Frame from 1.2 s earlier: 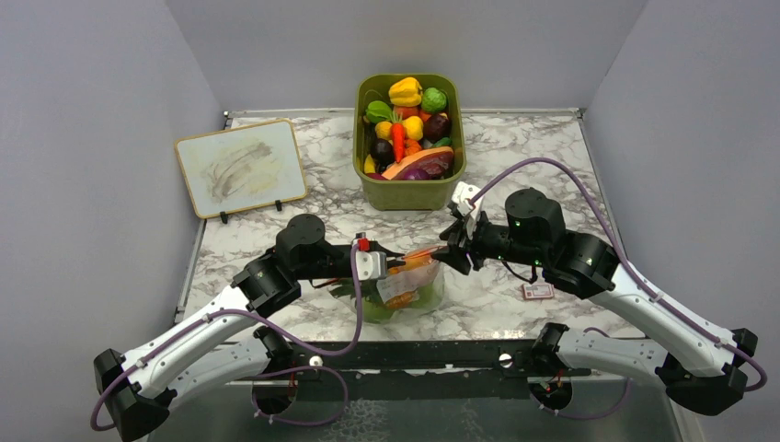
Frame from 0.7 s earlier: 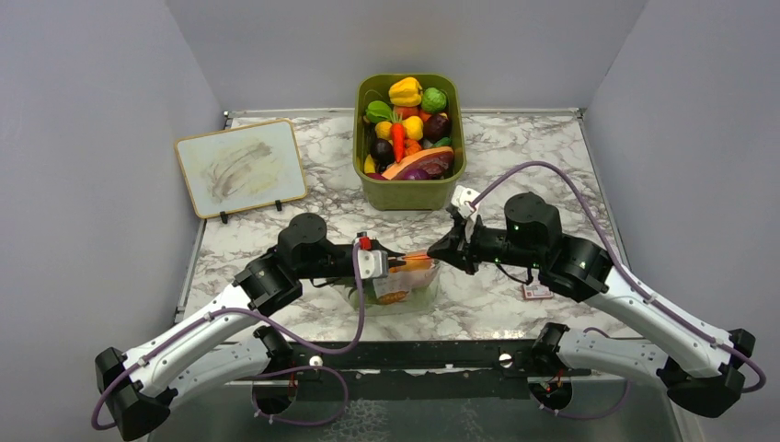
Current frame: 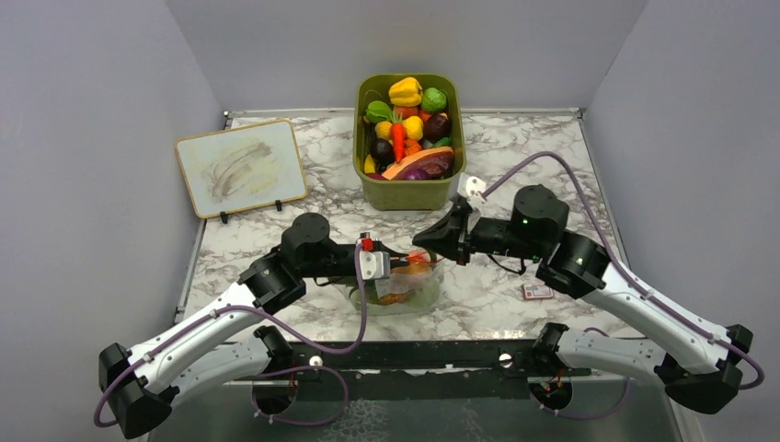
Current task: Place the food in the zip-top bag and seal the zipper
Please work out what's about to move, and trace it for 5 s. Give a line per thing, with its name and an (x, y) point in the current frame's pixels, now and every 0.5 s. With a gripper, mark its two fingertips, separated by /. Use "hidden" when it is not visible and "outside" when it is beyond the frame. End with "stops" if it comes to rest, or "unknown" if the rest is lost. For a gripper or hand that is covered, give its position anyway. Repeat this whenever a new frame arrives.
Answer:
green chili pepper: (430, 274) (440, 251) (444, 256) (429, 281) (412, 300) stops
robot's left gripper: (410, 259)/(410, 261) (410, 260)/(410, 262) (409, 262)/(409, 264) (406, 263)/(406, 265) (407, 262)/(407, 264) (406, 264)/(406, 266) (407, 263)/(407, 265) (407, 263)/(407, 265) (408, 261)/(409, 263) (397, 250)/(399, 272) (387, 253)/(389, 278)
robot's right gripper: (413, 240)/(413, 239) (451, 210)/(452, 209) (474, 217)/(475, 217) (456, 250)/(456, 249) (457, 250)/(458, 250) (425, 264)/(425, 263) (424, 256)/(436, 235) (428, 262)/(433, 251) (410, 261)/(410, 260) stops

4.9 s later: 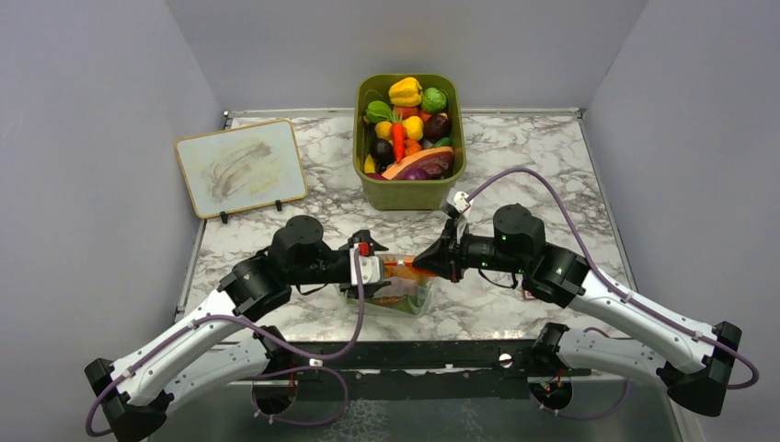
robot's left gripper: (390, 252)/(392, 282) (383, 261)/(383, 261) (384, 261)/(384, 261) (386, 263)/(386, 263) (387, 263)/(387, 264) (387, 264)/(387, 265) (388, 265)/(388, 265) stops
robot's right gripper: (413, 262)/(413, 261) (419, 264)/(424, 255) (431, 279)/(438, 256) (419, 281)/(423, 262) (431, 289)/(435, 263) (436, 299)/(437, 266) (430, 300)/(429, 268) (430, 298)/(430, 267) (431, 294)/(432, 263) (426, 295)/(426, 266) (419, 297)/(418, 278)

